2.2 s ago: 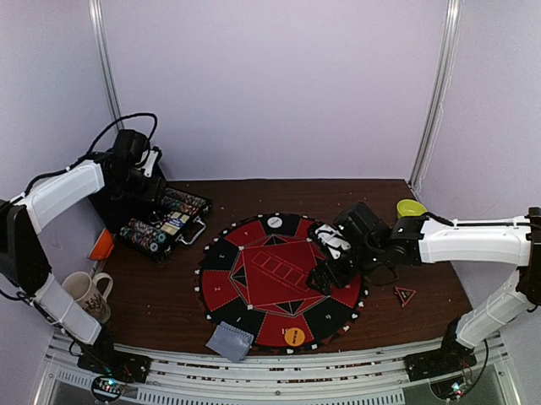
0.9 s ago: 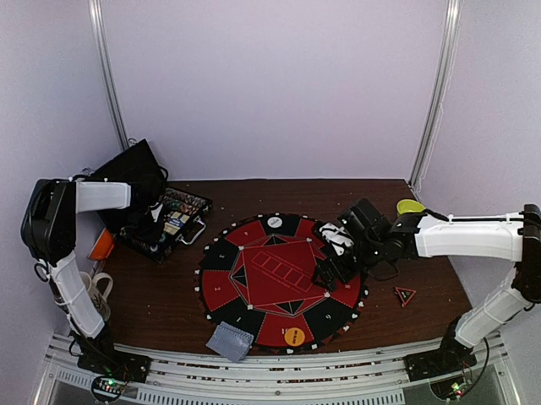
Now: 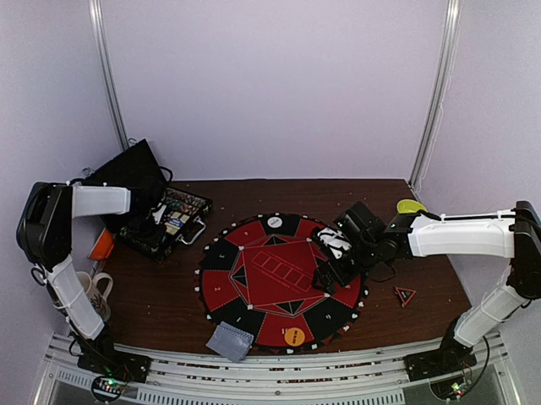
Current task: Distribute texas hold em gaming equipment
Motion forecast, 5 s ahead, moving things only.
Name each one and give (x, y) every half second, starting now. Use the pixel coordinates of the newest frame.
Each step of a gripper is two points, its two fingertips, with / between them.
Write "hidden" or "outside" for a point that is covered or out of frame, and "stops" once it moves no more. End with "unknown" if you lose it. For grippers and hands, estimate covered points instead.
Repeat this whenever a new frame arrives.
red and white poker chips: hidden hidden hidden hidden hidden hidden hidden (234, 222) (279, 261) (282, 262) hidden
dark and white poker chip stack: hidden hidden hidden hidden hidden hidden hidden (236, 222) (281, 259) (284, 260) hidden
left gripper: (142, 245)/(156, 246) (142, 245)/(156, 247) (144, 245)/(156, 247) (144, 245)/(157, 247) (144, 245)/(156, 247) (144, 243)/(157, 244) (146, 224)/(157, 221) (231, 226)/(239, 219) (278, 264)/(284, 256) stops
right gripper: (313, 285)/(331, 294) (314, 286)/(332, 296) (314, 288)/(332, 296) (314, 289)/(332, 297) (315, 291)/(333, 298) (315, 289)/(333, 296) (310, 266)/(329, 276) (304, 236)/(324, 250) (294, 259)/(317, 272) (281, 272)/(300, 281) (274, 264)/(293, 272)

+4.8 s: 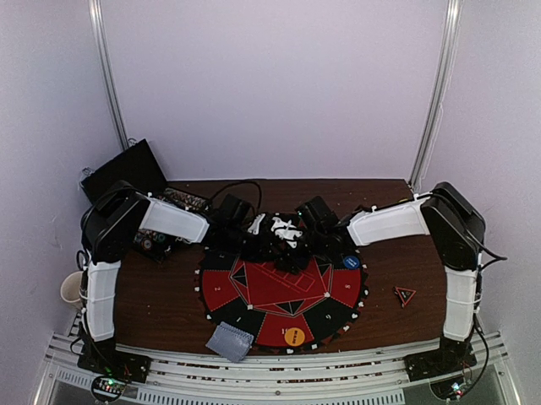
left gripper: (278, 262)/(283, 254) (276, 260)/(281, 252) (276, 260)/(281, 252) (274, 260)/(280, 251) (273, 259)/(279, 249) (268, 257)/(275, 244) (264, 255)/(272, 241) (249, 245)/(257, 231) (233, 232)/(240, 220) (230, 235)/(236, 224) (233, 238)/(238, 227)
right gripper: (276, 265)/(295, 273) (271, 262)/(290, 271) (273, 263)/(292, 272) (274, 264)/(291, 271) (273, 263)/(288, 269) (270, 258)/(282, 264) (271, 260)/(282, 265) (271, 260)/(282, 265) (270, 259)/(281, 264) (271, 259)/(282, 264) (278, 251)/(289, 256)

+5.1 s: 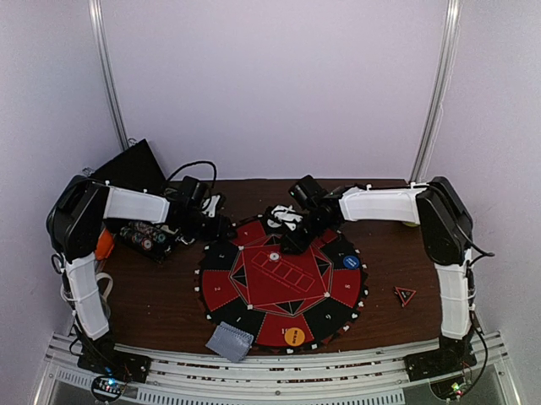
red and white poker chips: (274, 256) (274, 256) hidden hidden hidden hidden hidden hidden hidden (314, 334) (314, 334)
left gripper: (233, 238)/(238, 227) (254, 247)/(262, 237) (272, 266)/(285, 255) (274, 265)/(286, 255) (272, 264)/(282, 257) (273, 274)/(284, 267) (286, 310)/(296, 304) (298, 337)/(309, 333) (279, 311)/(295, 305) (198, 208)/(209, 201) (135, 224)/(149, 221)
right gripper: (280, 249)/(290, 254) (326, 237)/(334, 245) (337, 243)/(346, 251) (335, 244)/(345, 252) (330, 243)/(343, 253) (328, 232)/(342, 244) (333, 225)/(346, 236) (342, 232)/(354, 246) (345, 230)/(358, 244) (347, 223)/(360, 237) (344, 220)/(357, 234)

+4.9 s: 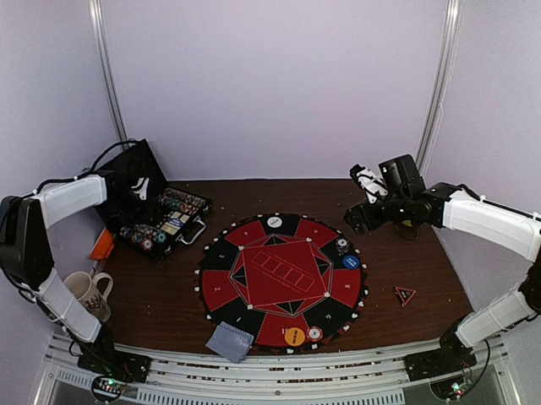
left gripper: (134, 223)/(147, 219) (139, 228)/(153, 226) (143, 233)/(158, 232) (145, 234)/(159, 234) (147, 234)/(161, 236) (149, 235)/(163, 238) (150, 235)/(163, 238) (150, 235)/(163, 238) (152, 235)/(162, 239) (153, 235)/(163, 238) (148, 222)/(159, 224)

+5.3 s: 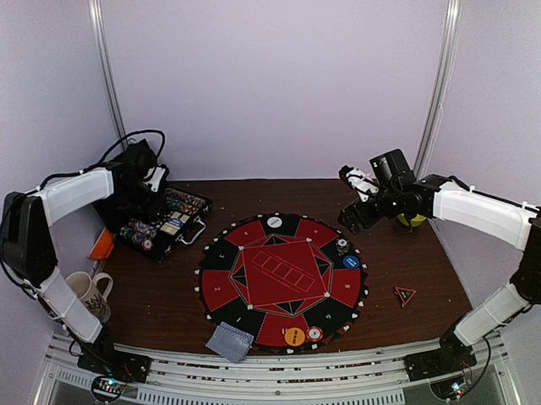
green poker chip stack: hidden (238, 230) (277, 274) (290, 300) (291, 300) (290, 300) (290, 300) (290, 300) hidden hidden hidden
left gripper: (145, 215)/(156, 215) (236, 239)/(245, 231) (279, 285)/(287, 275) (294, 310)/(302, 300) (296, 310)/(303, 299) (296, 309)/(303, 299) (296, 309)/(303, 299) (298, 311)/(305, 301) (302, 315)/(309, 305) stops
right gripper: (338, 220)/(353, 234) (328, 223)/(343, 237) (310, 280)/(338, 295) (307, 309)/(339, 324) (297, 315)/(324, 329) (292, 312)/(316, 325) (287, 309)/(307, 322) (289, 310)/(308, 322) (295, 314)/(310, 324) (299, 318)/(311, 326) (299, 319)/(311, 327)

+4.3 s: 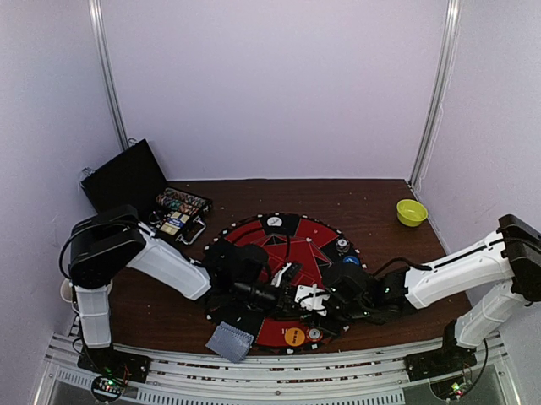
green poker chip stack: hidden hidden hidden (305, 309) (311, 310) (316, 311) hidden hidden hidden hidden hidden
left gripper: (303, 317)/(310, 307) (302, 318)/(310, 307) (301, 318)/(309, 306) (298, 316)/(308, 301) (293, 305)/(301, 294) (284, 294)/(290, 286) (263, 281)/(268, 275) (260, 281)/(265, 275) (259, 283)/(263, 277) stops
right gripper: (298, 317)/(311, 326) (299, 318)/(311, 327) (299, 319)/(310, 328) (302, 319)/(313, 327) (308, 319)/(318, 328) (313, 323)/(325, 333) (316, 333)/(337, 348) (315, 335)/(337, 350) (314, 336)/(336, 351) (310, 336)/(333, 352) (305, 337)/(327, 353)

